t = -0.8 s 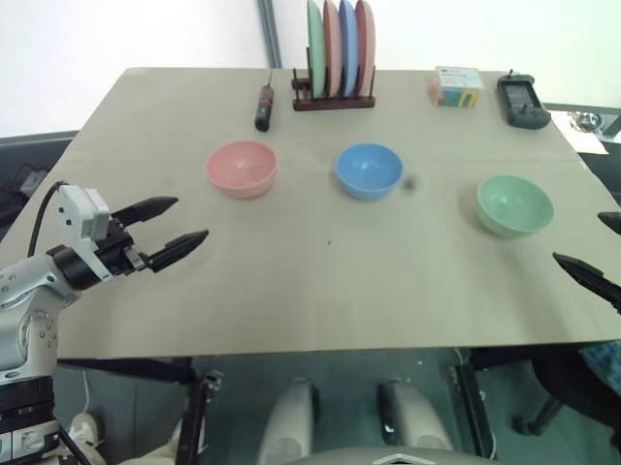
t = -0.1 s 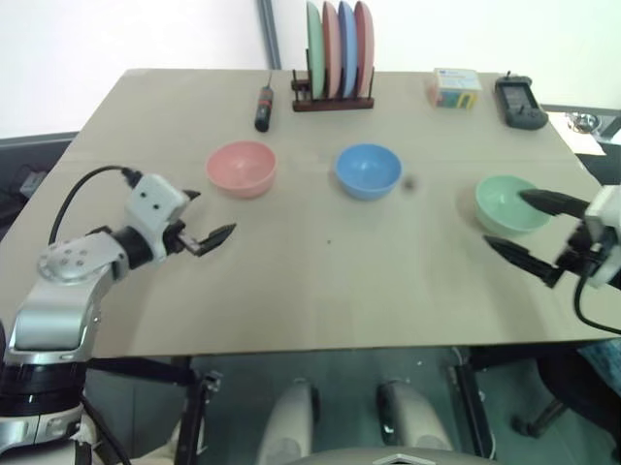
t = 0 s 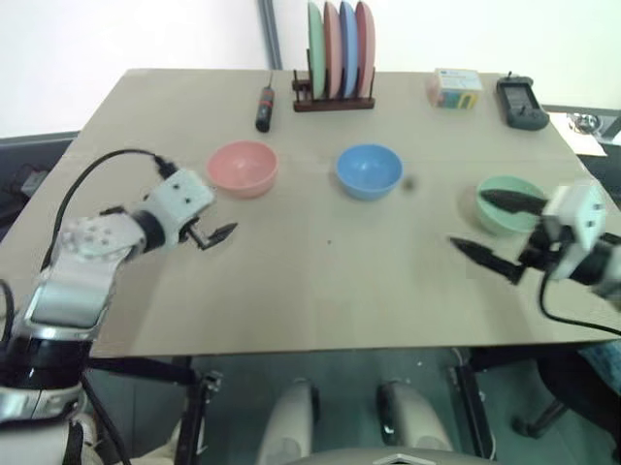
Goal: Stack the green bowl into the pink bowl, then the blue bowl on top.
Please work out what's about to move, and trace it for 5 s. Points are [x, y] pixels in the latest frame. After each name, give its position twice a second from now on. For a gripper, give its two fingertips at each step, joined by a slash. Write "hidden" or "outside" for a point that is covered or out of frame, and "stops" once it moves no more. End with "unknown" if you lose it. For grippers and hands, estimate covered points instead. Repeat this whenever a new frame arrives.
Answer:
pink bowl: [242, 169] [239, 168] [250, 162] [308, 192] [336, 212] [338, 220] [341, 222] [338, 222] [336, 222] [333, 224] [326, 226]
green bowl: [514, 205] [514, 205] [514, 205] [514, 205] [513, 205] [504, 202] [511, 200] [441, 183] [358, 199] [333, 218] [326, 220]
blue bowl: [369, 171] [369, 171] [369, 171] [369, 171] [369, 171] [362, 170] [361, 170] [358, 169] [357, 168] [354, 167] [345, 166]
left gripper: [207, 194]/[238, 224] [243, 173]/[270, 198] [260, 184]/[268, 191] [306, 217]/[311, 226] [332, 239]/[338, 248] [321, 216]/[329, 251] [298, 207]/[306, 259] [260, 217]/[272, 268] [210, 233]/[222, 282] [184, 240]/[199, 289] [178, 238]/[200, 288]
right gripper: [478, 194]/[448, 238] [373, 193]/[354, 241] [385, 198]/[366, 245] [428, 188]/[400, 233] [480, 201]/[445, 246] [494, 200]/[457, 235] [495, 202]/[474, 222] [427, 200]/[413, 213] [347, 208]/[337, 227] [344, 195]/[341, 226] [379, 161]/[377, 204]

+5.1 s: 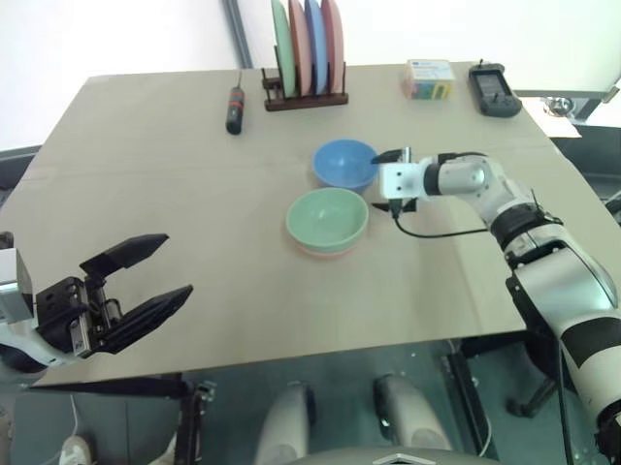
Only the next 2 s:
pink bowl: [326, 226] [326, 226] [326, 226] [326, 226] [341, 220]
green bowl: [326, 220] [326, 220] [326, 220] [326, 220] [342, 211]
blue bowl: [345, 166] [345, 166] [367, 148] [336, 150] [342, 202]
left gripper: [169, 235]/[193, 286] [162, 238]/[193, 288] [159, 236]/[193, 285] [162, 238]/[192, 283] [191, 225]/[224, 260]
right gripper: [370, 162]/[371, 204] [359, 174]/[362, 186] [366, 180]/[367, 188] [353, 186]/[349, 199] [354, 185]/[355, 237]

